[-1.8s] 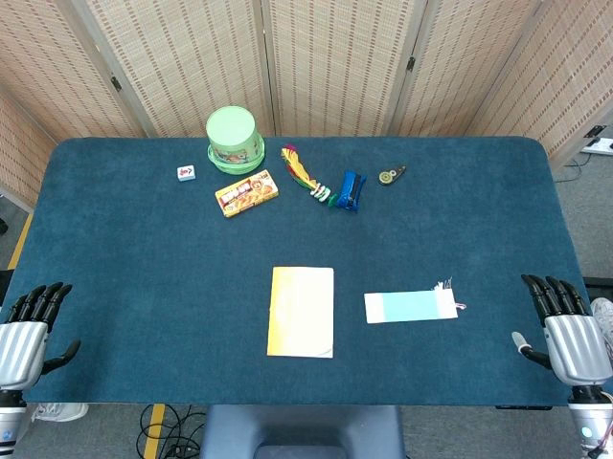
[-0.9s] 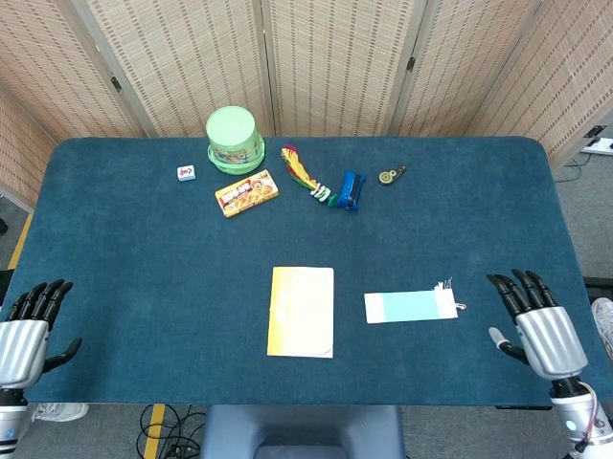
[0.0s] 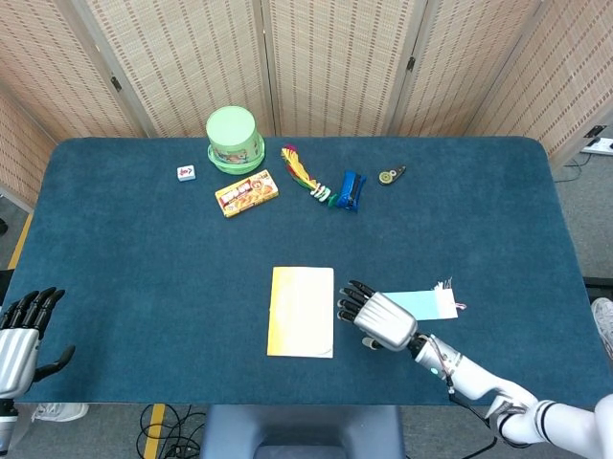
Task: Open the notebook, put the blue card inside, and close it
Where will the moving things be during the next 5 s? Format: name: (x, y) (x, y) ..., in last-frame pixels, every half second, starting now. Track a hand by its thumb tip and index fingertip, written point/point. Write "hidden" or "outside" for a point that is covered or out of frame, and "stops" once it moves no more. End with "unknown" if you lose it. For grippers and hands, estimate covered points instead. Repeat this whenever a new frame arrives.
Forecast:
yellow and white notebook: (301, 312) (301, 312) (299, 312) (298, 311) (293, 308) (291, 306) (287, 303) (283, 300) (282, 300) (291, 298) (324, 302)
left robot hand: (73, 347)/(64, 292) (70, 348)/(59, 292) (67, 348)/(56, 292) stops
right robot hand: (364, 340)/(338, 317) (343, 336)/(318, 317) (331, 335)/(306, 317) (327, 333)/(301, 315) (320, 331)/(295, 315) (317, 331)/(292, 315) (314, 328)/(292, 315) (310, 326)/(291, 313) (307, 323)/(290, 310) (317, 317)/(300, 304) (346, 319)/(330, 304)

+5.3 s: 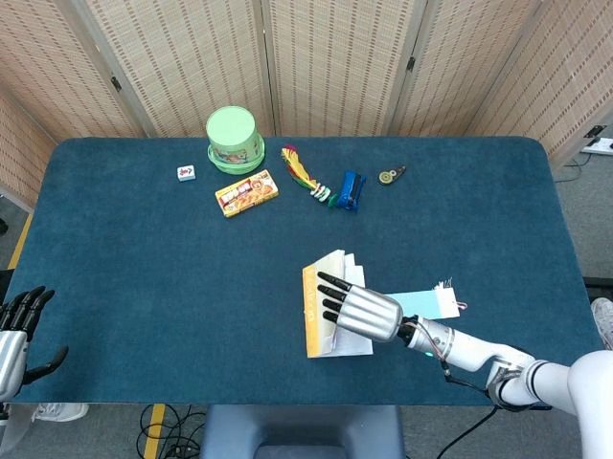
yellow and white notebook: (336, 306) (324, 308) (305, 317) stops
left robot hand: (66, 347)/(54, 291) (63, 351)/(50, 294) (56, 355)/(42, 298) (56, 356)/(42, 299) (60, 353)/(46, 295) (74, 349)/(64, 293) (81, 351)/(73, 294) stops
right robot hand: (342, 326)/(323, 315) (288, 336)/(265, 329) (249, 343)/(224, 338) (234, 333)/(200, 320) (289, 301)/(254, 276) (400, 307)/(368, 262) (421, 325)/(398, 283) (418, 326)/(397, 288) stops

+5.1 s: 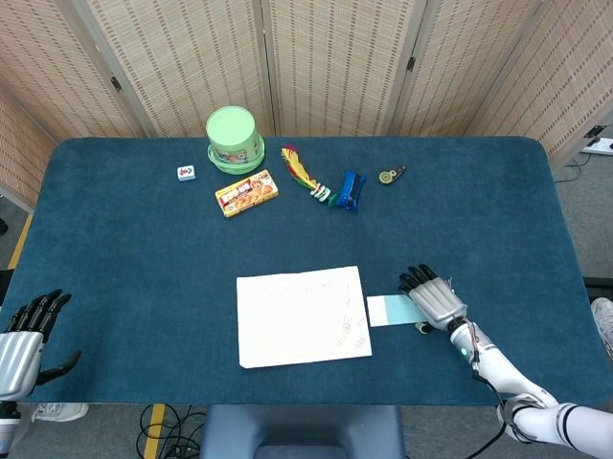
light blue card with tassel: (414, 308) (403, 292) (363, 294) (337, 307) (330, 318) (325, 314) (319, 312) stops
left robot hand: (80, 352)/(71, 296) (79, 352)/(69, 295) (76, 353)/(66, 295) (73, 355)/(63, 297) stops
right robot hand: (417, 324)/(399, 291) (409, 306)/(390, 275) (366, 305)/(342, 284) (335, 314)/(312, 307) (331, 326)/(308, 326) (326, 326)/(303, 326) (320, 324)/(296, 323) (317, 318)/(289, 317) (327, 302)/(299, 297) (349, 289)/(330, 279) (353, 284)/(339, 274)

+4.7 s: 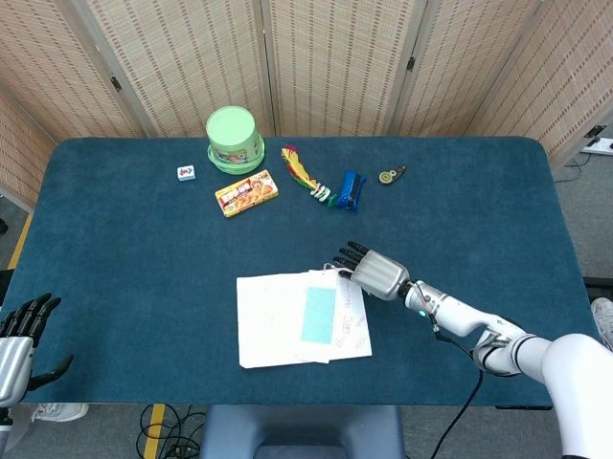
right robot hand: (355, 284)/(339, 273) (352, 285)/(338, 275) (345, 283)/(330, 274) (337, 282)/(321, 273) (342, 296)/(315, 282) (338, 338)/(308, 328) (333, 367)/(308, 365) (331, 368)/(310, 370) (330, 362)/(311, 364) (330, 361)/(308, 361) (319, 356)/(294, 352)

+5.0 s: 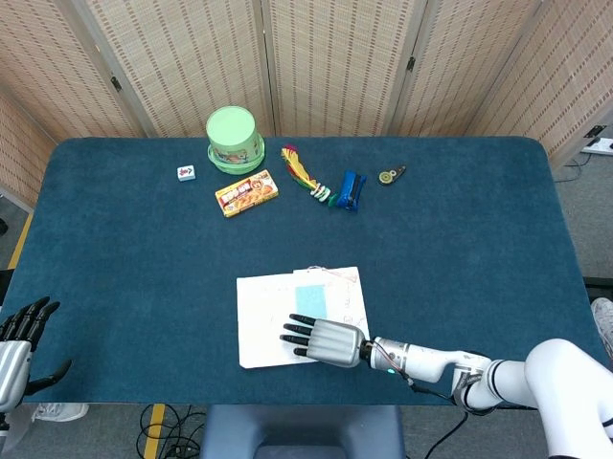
right robot hand: (319, 356)/(294, 352) (321, 356)/(298, 352) (326, 358)/(304, 354) (321, 356)/(298, 353) (322, 357)/(299, 353) (321, 353)/(295, 345) (323, 315)/(296, 301) (310, 291)/(283, 275) (306, 284)/(282, 268) (309, 284)/(286, 270) (310, 286)/(288, 272)

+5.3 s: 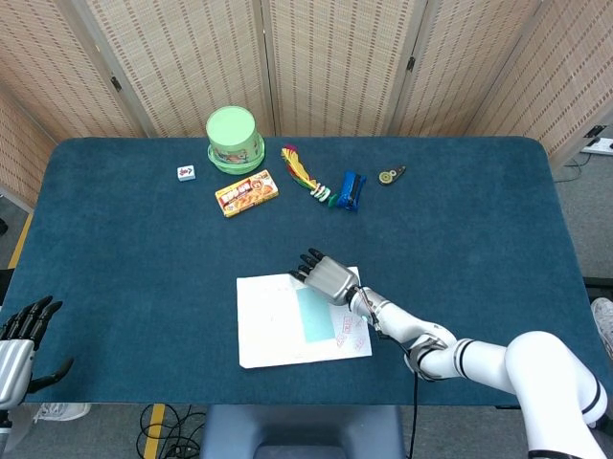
left robot hand: (73, 359)/(62, 302) (88, 346)/(84, 291) (125, 337)/(133, 286) (164, 340)/(184, 295) (198, 347)/(230, 310) (213, 354)/(248, 320) (224, 353)/(259, 321) (235, 353)/(269, 321) (243, 354)/(276, 320) (246, 353)/(273, 323) (248, 350)/(268, 327)
right robot hand: (311, 287)/(289, 273) (336, 279)/(306, 251) (396, 282)/(366, 240) (441, 296)/(416, 247) (466, 314)/(445, 260) (467, 317)/(447, 262) (469, 316)/(451, 262) (472, 316)/(456, 260) (477, 315)/(461, 259) stops

